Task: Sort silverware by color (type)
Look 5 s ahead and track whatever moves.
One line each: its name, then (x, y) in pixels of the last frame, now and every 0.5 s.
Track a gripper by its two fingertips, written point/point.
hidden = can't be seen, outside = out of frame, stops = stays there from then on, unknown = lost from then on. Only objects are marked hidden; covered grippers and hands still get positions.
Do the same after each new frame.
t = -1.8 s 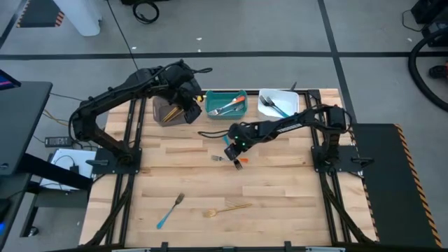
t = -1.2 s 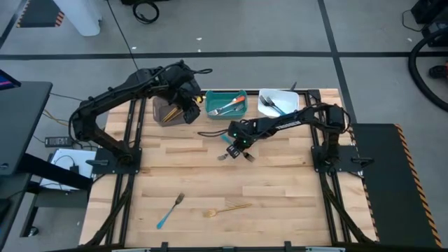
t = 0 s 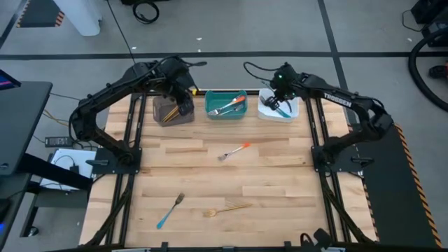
blue-handled fork: (277, 97) (276, 101) (275, 105) stops
orange-handled fork: (234, 151) (234, 151) (234, 151) (234, 151) (234, 151) (234, 151) (234, 151) (233, 141) (232, 125) (231, 108) (228, 106)
robot's left gripper: (190, 99)/(192, 101) (188, 100)/(190, 102) (180, 130)/(182, 132) (186, 157)/(189, 159) (194, 158)/(196, 160) (197, 154)/(199, 156) (198, 153)/(200, 156) (198, 153)/(200, 155) (198, 142)/(201, 144) (209, 121)/(212, 122) (212, 124)/(214, 126)
robot's right gripper: (275, 95)/(275, 95) (279, 103)/(280, 102) (283, 95)/(284, 93) (271, 105)/(272, 104) (245, 131)/(245, 129) (235, 151)/(234, 149) (232, 155)/(231, 152) (232, 151)/(232, 151) (229, 120)/(229, 120) (225, 99)/(225, 98) (226, 98)/(227, 95)

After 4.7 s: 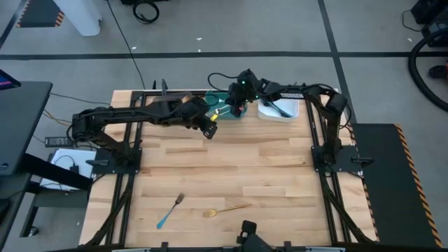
gold fork: (227, 210) (227, 210) (227, 210) (227, 210) (227, 210) (226, 210) (219, 209) hidden hidden (176, 109) (175, 107)
robot's left gripper: (211, 122)/(213, 124) (217, 133)/(219, 136) (226, 167)/(226, 170) (223, 190)/(223, 194) (222, 207)/(222, 210) (222, 211)/(223, 214) (220, 206)/(221, 206) (211, 172)/(211, 173) (177, 118)/(177, 119) (170, 110)/(171, 111) (167, 106)/(170, 109)
robot's right gripper: (225, 103)/(225, 101) (232, 91)/(233, 87) (255, 72)/(258, 68) (262, 86)/(265, 83) (261, 101)/(263, 98) (259, 104)/(262, 101) (259, 105)/(262, 102) (259, 99)/(262, 96) (259, 99)/(262, 96) (259, 99)/(262, 96) (253, 105)/(255, 102)

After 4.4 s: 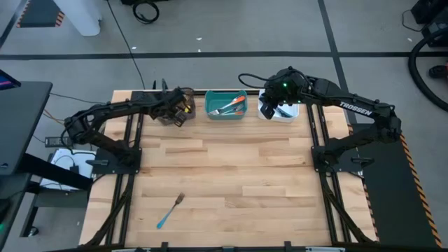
blue-handled fork: (170, 211) (170, 211) (170, 211) (170, 211) (170, 211) (170, 211) (170, 211) (170, 210) (185, 192) (204, 169) (213, 143)
robot's left gripper: (172, 111)/(172, 112) (166, 106)/(168, 108) (172, 110)/(175, 112) (157, 135)/(161, 137) (167, 175)/(170, 177) (173, 196)/(176, 199) (170, 207)/(174, 210) (170, 208)/(173, 210) (181, 203)/(181, 203) (210, 166)/(210, 166) (216, 137)/(216, 137)
robot's right gripper: (259, 99)/(262, 96) (257, 103)/(260, 100) (224, 138)/(224, 134) (216, 164)/(215, 160) (224, 165)/(223, 162) (224, 165)/(224, 161) (228, 176)/(228, 172) (228, 175)/(228, 171) (227, 175)/(227, 171) (215, 160)/(216, 156) (217, 129)/(219, 126)

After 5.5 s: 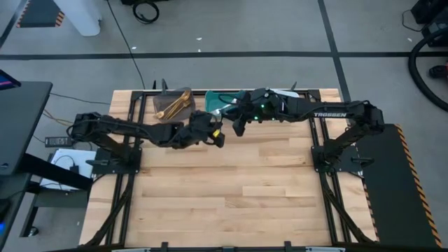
blue-handled fork: (223, 118) (225, 116) (230, 116) (252, 109) (278, 101) stops
robot's left gripper: (222, 124)/(222, 124) (224, 121)/(224, 121) (226, 120)/(226, 120) (219, 106)/(222, 108) (200, 87)/(203, 89) (189, 90)/(192, 92) (169, 104)/(171, 107) (166, 120)/(167, 123) (173, 135)/(174, 138) stops
robot's right gripper: (225, 116)/(227, 112) (226, 109)/(228, 105) (224, 107)/(224, 107) (249, 88)/(249, 88) (272, 90)/(272, 89) (271, 96)/(274, 93) (259, 85)/(262, 83) (264, 92)/(266, 88) (260, 116)/(262, 113) (261, 128)/(261, 126) (263, 135)/(263, 132)

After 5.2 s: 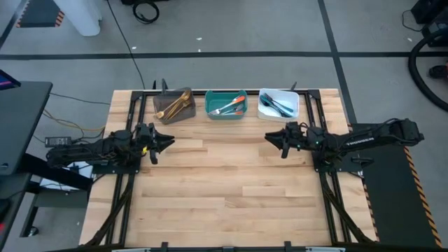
robot's right gripper: (265, 136)/(265, 134) (265, 138)/(266, 135) (265, 138)/(266, 135) (269, 133)/(269, 130) (283, 124)/(282, 121) (296, 119)/(294, 116) (306, 116)/(303, 113) stops

